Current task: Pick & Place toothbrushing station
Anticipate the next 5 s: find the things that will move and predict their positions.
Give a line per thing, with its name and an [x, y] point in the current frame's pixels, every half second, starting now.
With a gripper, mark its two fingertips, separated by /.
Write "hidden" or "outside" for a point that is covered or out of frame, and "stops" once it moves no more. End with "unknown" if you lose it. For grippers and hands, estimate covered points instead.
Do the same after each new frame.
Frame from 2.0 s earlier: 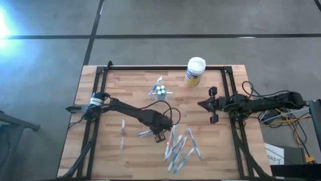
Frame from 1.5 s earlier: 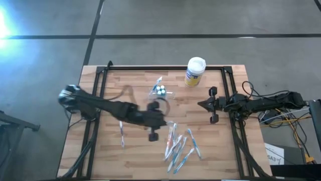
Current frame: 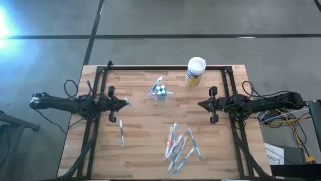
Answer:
blue and white toothbrush: [130, 105] [133, 101] [135, 98] [145, 92] [157, 86] [155, 86] [154, 88] [154, 89] stops
robot's left gripper: [131, 103]/[131, 104] [132, 104]/[132, 104] [132, 99]/[132, 99] [149, 90]/[150, 91] [158, 79]/[158, 80] [156, 83]/[156, 83] [154, 85]/[155, 85] [155, 85]/[155, 86] [154, 86]/[155, 87] [153, 83]/[156, 86] [145, 92]/[147, 98]

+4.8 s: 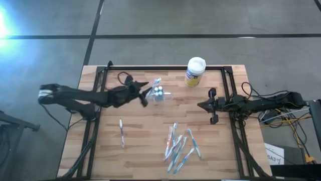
robot's left gripper: [149, 83]/[152, 87] [139, 103]/[139, 104] [137, 102]/[137, 102] [135, 105]/[135, 106] [134, 117]/[134, 117] [127, 111]/[127, 111] stops
robot's right gripper: [197, 105]/[197, 105] [197, 105]/[197, 105] [197, 105]/[197, 105] [196, 106]/[196, 106] [196, 104]/[196, 104] [194, 105]/[194, 104] [198, 119]/[198, 119] [194, 139]/[195, 136] [191, 142]/[196, 135] [192, 142]/[195, 137] [193, 140]/[193, 139]

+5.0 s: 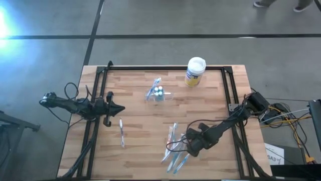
light blue toothbrush: [192, 142] [191, 130] [196, 122] [205, 114] [207, 111] [208, 106] [190, 98] [172, 90] [166, 85] stops
robot's left gripper: [126, 109]/[126, 110] [126, 109]/[126, 110] [126, 107]/[126, 108] [126, 107]/[126, 107] [126, 107]/[126, 107] [126, 105]/[126, 105] stops
robot's right gripper: [193, 140]/[193, 139] [190, 130]/[190, 130] [196, 119]/[196, 119] [208, 112]/[208, 112] [208, 112]/[208, 112] [210, 105]/[210, 105] [192, 97]/[192, 97] [173, 90]/[173, 90] [167, 84]/[168, 83] stops

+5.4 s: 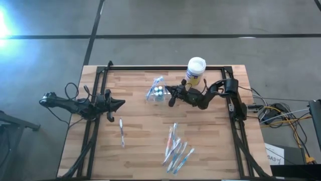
robot's left gripper: [126, 103]/[127, 103] [127, 103]/[127, 103] [127, 103]/[127, 104] [127, 103]/[127, 104] [127, 103]/[127, 103] [127, 103]/[127, 103] [127, 103]/[127, 103] [126, 102]/[127, 103] [126, 101]/[126, 101] [128, 100]/[128, 100] [156, 109]/[157, 110]
robot's right gripper: [165, 87]/[165, 87] [165, 89]/[165, 88] [169, 88]/[171, 85] [192, 92]/[192, 90] [209, 98]/[209, 98] [208, 100]/[208, 100] [204, 104]/[204, 104] stops

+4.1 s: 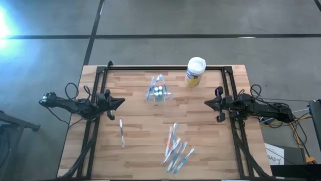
robot's left gripper: [126, 101]/[126, 101] [132, 100]/[132, 100] [160, 111]/[161, 112] [174, 120]/[176, 124] [176, 123]/[178, 128] [177, 126]/[179, 130] [184, 123]/[185, 128] [180, 127]/[182, 131] [178, 127]/[180, 132] [180, 122]/[182, 126] [180, 123]/[182, 128]

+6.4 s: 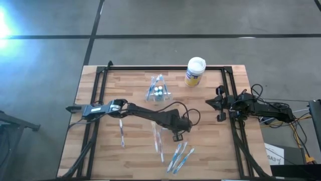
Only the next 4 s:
blue and white toothbrush: [175, 128] [179, 127] [156, 120] [134, 115] [127, 110] [126, 105] [137, 93] [154, 85] [152, 83]
robot's left gripper: [178, 127]/[178, 127] [181, 124]/[181, 124] [158, 116]/[158, 116] [134, 112]/[134, 112] [127, 109]/[127, 109] [126, 108]/[126, 108] [139, 91]/[139, 91] [155, 81]/[155, 81] [151, 80]/[151, 80]

